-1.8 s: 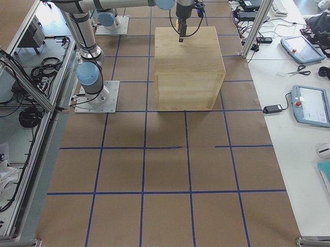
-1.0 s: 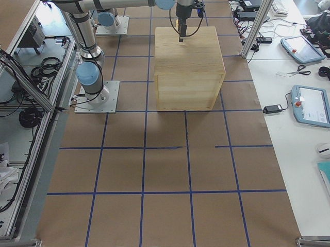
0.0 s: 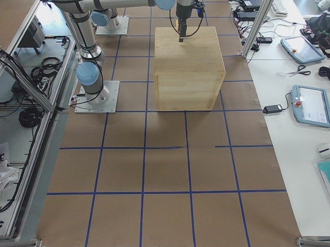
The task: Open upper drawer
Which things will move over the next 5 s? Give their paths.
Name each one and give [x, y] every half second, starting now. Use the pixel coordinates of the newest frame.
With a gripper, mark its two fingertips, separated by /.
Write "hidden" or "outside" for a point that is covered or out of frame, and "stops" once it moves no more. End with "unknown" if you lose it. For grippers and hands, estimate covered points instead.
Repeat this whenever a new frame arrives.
robot's left gripper: [179, 2]/[182, 7] [183, 15]/[188, 18] [186, 23]/[191, 26] [185, 25]/[190, 27] [183, 28]/[188, 30] [185, 32]/[190, 34] [186, 32]/[189, 33] [184, 33]/[187, 35] stops

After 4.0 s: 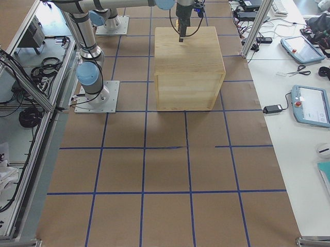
wooden upper drawer: hidden hidden hidden [186, 44] [186, 41] [186, 39] [186, 38] [185, 36] [185, 34] [185, 32] [185, 31]
robot's left gripper: [184, 34]/[187, 37] [184, 34]/[186, 37] [185, 33]/[187, 36] [187, 29]/[189, 33] [188, 25]/[191, 28] [189, 22]/[192, 26] [189, 21]/[192, 25] [189, 18]/[191, 22] [189, 17]/[191, 20] [190, 16]/[191, 19] [190, 13]/[192, 16]

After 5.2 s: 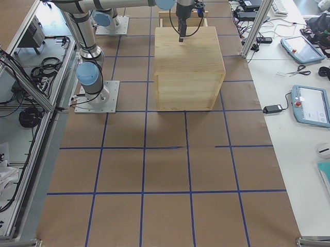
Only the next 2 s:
robot's left gripper: [190, 11]/[192, 14] [187, 1]/[188, 4] outside outside outside

